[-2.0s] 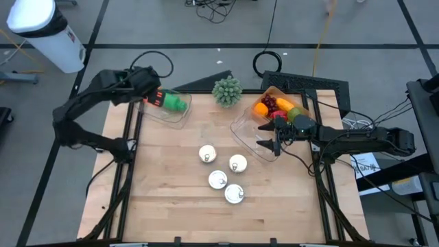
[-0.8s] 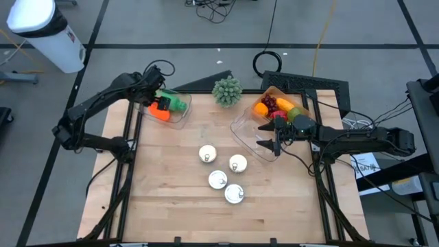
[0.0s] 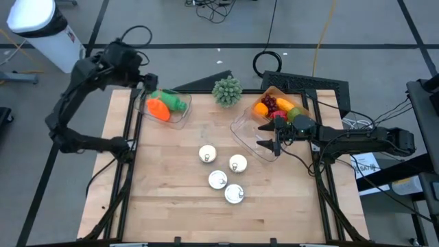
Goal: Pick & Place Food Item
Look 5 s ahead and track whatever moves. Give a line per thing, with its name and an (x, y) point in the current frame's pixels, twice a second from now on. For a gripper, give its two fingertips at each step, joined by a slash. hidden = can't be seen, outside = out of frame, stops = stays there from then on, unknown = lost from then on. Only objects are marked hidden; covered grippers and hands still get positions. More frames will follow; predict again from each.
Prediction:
pull-tab food can: (207, 154) (207, 154) (207, 154) (207, 154) hidden hidden hidden (200, 175) (203, 172) (207, 168) (213, 158)
robot's left gripper: (143, 79)/(158, 82) (178, 104)/(187, 114) (206, 143)/(210, 158) (209, 138)/(216, 150) (207, 157)/(212, 166) (193, 164)/(199, 172) (187, 163)/(195, 170) (182, 166)/(189, 170) (180, 168)/(181, 169) (200, 165)/(201, 165) (204, 154)/(204, 154)

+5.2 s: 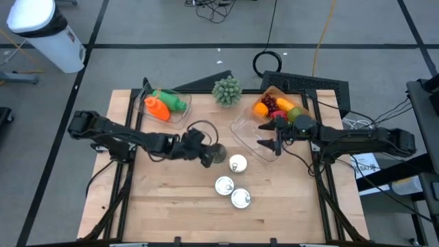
pull-tab food can: (217, 153) (230, 131) (244, 128) (244, 129) (245, 129) (246, 130) (246, 131) (247, 133) (249, 138) stops
robot's left gripper: (211, 147)/(212, 147) (223, 124)/(224, 125) (239, 120)/(239, 120) (240, 119)/(240, 120) (240, 119)/(241, 120) (241, 119)/(241, 119) (239, 118)/(240, 120) (229, 114)/(230, 117) stops
robot's right gripper: (256, 141)/(258, 128) (265, 136)/(265, 122) (264, 135)/(266, 121) (256, 131)/(259, 120) (254, 131)/(253, 123) (249, 131)/(249, 124) (249, 131)/(249, 127) (250, 134)/(252, 130) (251, 141)/(253, 135) (250, 145)/(253, 132) (252, 137)/(257, 124)

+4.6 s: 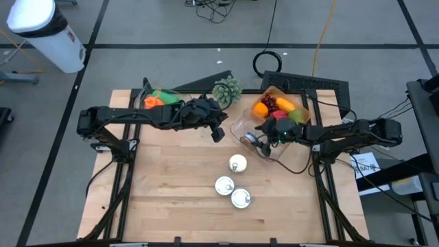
pull-tab food can: (250, 141) (247, 137) (247, 137) (248, 130) (244, 134) stops
robot's left gripper: (227, 114)/(228, 116) (227, 114)/(228, 116) (227, 114)/(228, 116) (228, 115)/(229, 117) (228, 115)/(229, 117) (226, 122)/(227, 124) (230, 143)/(230, 145) (234, 156)/(235, 158) (233, 153)/(236, 159) (226, 149)/(232, 158) (213, 157)/(218, 164)
robot's right gripper: (250, 142)/(254, 129) (252, 136)/(258, 123) (248, 141)/(253, 128) (252, 129)/(258, 116) (243, 134)/(247, 121) (244, 145)/(247, 131) (246, 159)/(245, 144) (257, 166)/(253, 150) (260, 163)/(258, 147) stops

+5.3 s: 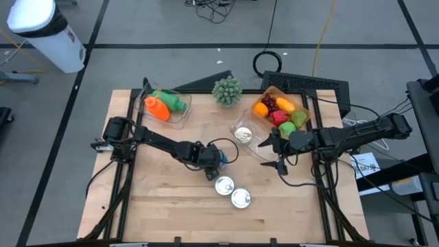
blue-labelled food can: (219, 158) (219, 156) (222, 158) (224, 160) (225, 162) (224, 161) (224, 161) (225, 161) (227, 156) (230, 158) (230, 160)
robot's left gripper: (205, 160)/(210, 168) (204, 149)/(207, 159) (218, 147)/(215, 157) (221, 150)/(217, 160) (224, 152)/(219, 161) (221, 145)/(222, 154) (225, 149)/(225, 159) (226, 151)/(225, 161) (223, 145)/(227, 154) (225, 148)/(228, 156) (226, 151)/(225, 160)

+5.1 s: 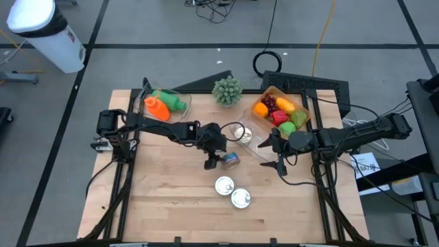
blue-labelled food can: (230, 161) (231, 161) (231, 162) (232, 161) (232, 159) (233, 158) (233, 161) (238, 129) (243, 128) (245, 130) (247, 130)
robot's left gripper: (226, 152)/(225, 161) (227, 151)/(228, 160) (227, 147)/(231, 162) (228, 155)/(235, 169) (226, 150)/(233, 163) (225, 149)/(231, 161) (229, 156)/(231, 164) (233, 116)/(236, 123) (239, 125)/(243, 130) (238, 125)/(242, 131) (238, 120)/(246, 130)

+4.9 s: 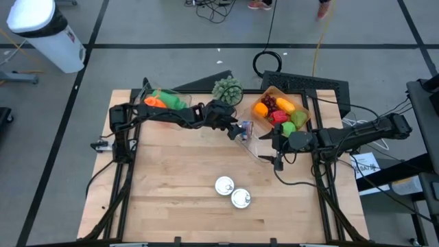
pull-tab food can: (224, 185) (224, 185) (224, 185) (224, 185) (224, 185) (225, 171) (225, 156) (225, 145) (225, 151) (225, 157) (217, 159)
robot's left gripper: (237, 121)/(245, 131) (237, 112)/(241, 124) (236, 124)/(238, 139) (233, 131)/(235, 146) (221, 161)/(225, 177) (211, 156)/(219, 170) (198, 152)/(208, 165) (202, 147)/(212, 160) (222, 146)/(225, 162) (222, 163)/(222, 179) (213, 172)/(213, 188)
robot's right gripper: (258, 155)/(259, 139) (255, 151)/(258, 136) (242, 144)/(244, 130) (251, 147)/(251, 133) (257, 159)/(255, 143) stops

